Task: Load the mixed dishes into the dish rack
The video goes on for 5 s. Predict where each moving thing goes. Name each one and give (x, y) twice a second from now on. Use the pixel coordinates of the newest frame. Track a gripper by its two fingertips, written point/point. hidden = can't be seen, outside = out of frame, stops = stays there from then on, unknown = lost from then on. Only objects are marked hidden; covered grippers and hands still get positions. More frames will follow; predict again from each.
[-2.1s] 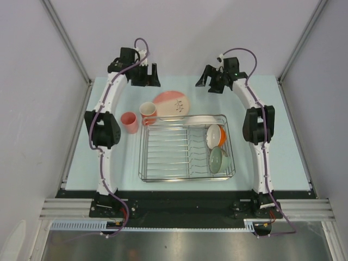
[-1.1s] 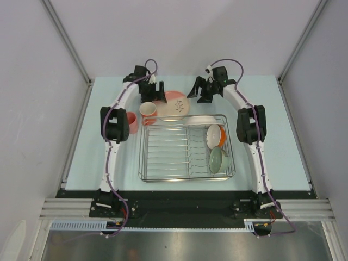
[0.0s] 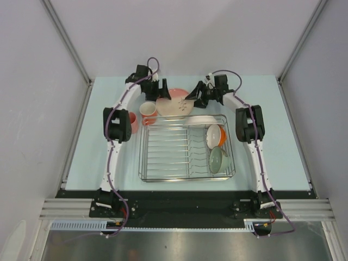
pink and cream plate: (175, 103) (181, 103) (181, 97) (185, 77) (196, 73) (195, 125) hidden hidden hidden hidden hidden
robot's left gripper: (160, 101)/(172, 99) (167, 101)/(179, 100) (167, 101)/(178, 99) (156, 82)/(168, 81) (148, 93)/(162, 93) (142, 114)/(157, 116) stops
robot's right gripper: (185, 99)/(190, 105) (185, 103)/(186, 105) (187, 102)/(188, 103) (194, 71)/(195, 71) (197, 70)/(199, 69) (203, 130)/(204, 127) (203, 145)/(203, 142) (202, 146)/(202, 143) (200, 146)/(200, 143) (196, 147)/(196, 145) (194, 149)/(193, 147)

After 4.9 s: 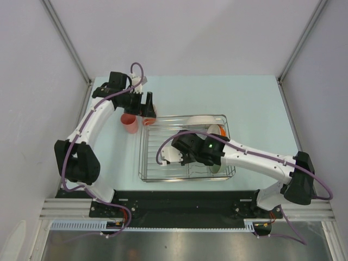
robot's left gripper: (141, 114)/(155, 116) (140, 115)/(155, 117) (141, 115)/(155, 117) (141, 115)/(155, 117) (140, 115)/(154, 117) (140, 115)/(154, 117) (140, 115)/(154, 117) (139, 115)/(153, 116) (139, 114)/(153, 116) (137, 111)/(152, 113) (136, 100)/(151, 101)
robot's right gripper: (194, 149)/(194, 147) (193, 149)/(192, 146) (197, 142)/(196, 139) (200, 139)/(200, 136) (204, 137)/(204, 134) (204, 138)/(204, 136) (202, 139)/(202, 137) (201, 141)/(201, 139) (203, 153)/(205, 133) (200, 153)/(202, 131) (183, 99)/(201, 83)

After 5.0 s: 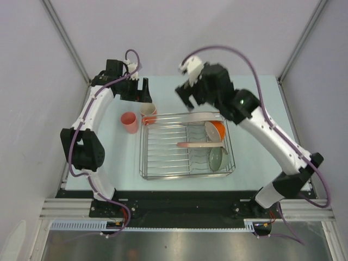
orange mug: (148, 113) (148, 113) (148, 112) (148, 112) (148, 111) (147, 79) (152, 75) (152, 76) (155, 76) (158, 79) (158, 82)
robot's left gripper: (136, 100)/(151, 101) (134, 100)/(150, 102) (136, 101)/(147, 103) (139, 107)/(147, 108) (145, 109)/(146, 110) (142, 78)/(143, 78) (153, 71)/(153, 70) (156, 73)/(156, 73) (159, 75)/(159, 74) (157, 80)/(157, 79) (159, 83)/(159, 82)
robot's right gripper: (183, 99)/(201, 83) (171, 101)/(183, 91) (186, 96)/(200, 89) (191, 98)/(205, 91) (193, 98)/(206, 92) (192, 92)/(206, 89) (163, 95)/(168, 93) (157, 97)/(156, 94) (150, 94)/(150, 93) (151, 90)/(151, 92) (153, 93)/(153, 94)

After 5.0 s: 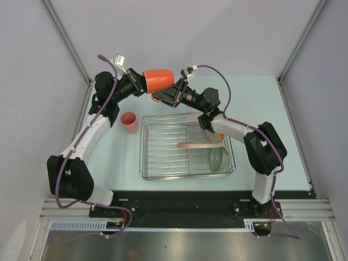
orange mug: (158, 82) (157, 87) (165, 74) (153, 105) (151, 127) (155, 132) stops
robot's left gripper: (159, 83)/(159, 82) (155, 93)/(161, 91) (141, 99)/(149, 98) (128, 111)/(138, 109) (124, 113)/(136, 111) (123, 118)/(135, 116) (123, 119)/(135, 117) (122, 119)/(135, 117) (121, 119)/(134, 117) (116, 118)/(130, 116) (117, 120)/(127, 118)
robot's right gripper: (153, 93)/(153, 94) (154, 99)/(154, 100) (163, 93)/(163, 93) (150, 119)/(152, 117) (160, 136)/(162, 134) (162, 141)/(163, 140) (161, 141)/(163, 140) (161, 142)/(163, 141) (162, 147)/(169, 140) (149, 139)/(157, 129) (148, 123)/(158, 114)

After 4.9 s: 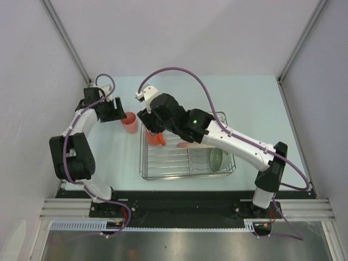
pink cup: (129, 122) (129, 123) (132, 108) (138, 102) (143, 101) (149, 101) (156, 105) (160, 119) (159, 150) (164, 156) (163, 156)
robot's left gripper: (114, 119)/(126, 117) (125, 124)/(125, 124) (128, 112)/(129, 111) (144, 103)/(144, 103) (146, 96)/(146, 96) (159, 100)/(159, 100) (159, 103)/(159, 103) (139, 100)/(145, 100) (135, 104)/(144, 103) (135, 106)/(144, 105) (135, 109)/(145, 108)
robot's right gripper: (146, 125)/(156, 116) (159, 120)/(170, 113) (165, 117)/(181, 111) (151, 107)/(157, 103) (149, 107)/(155, 103) (144, 111)/(148, 108) (147, 114)/(152, 112) (154, 135)/(164, 128) (166, 163)/(176, 150) (167, 167)/(176, 155) (165, 169)/(173, 156)

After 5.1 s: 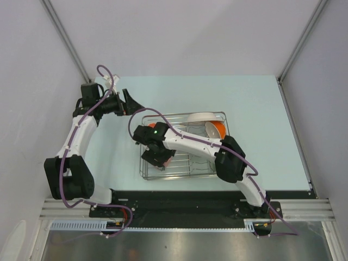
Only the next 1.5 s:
robot's right gripper: (164, 169)/(172, 156) (162, 171)/(172, 155) (158, 166)/(168, 149) (186, 123)/(205, 111)

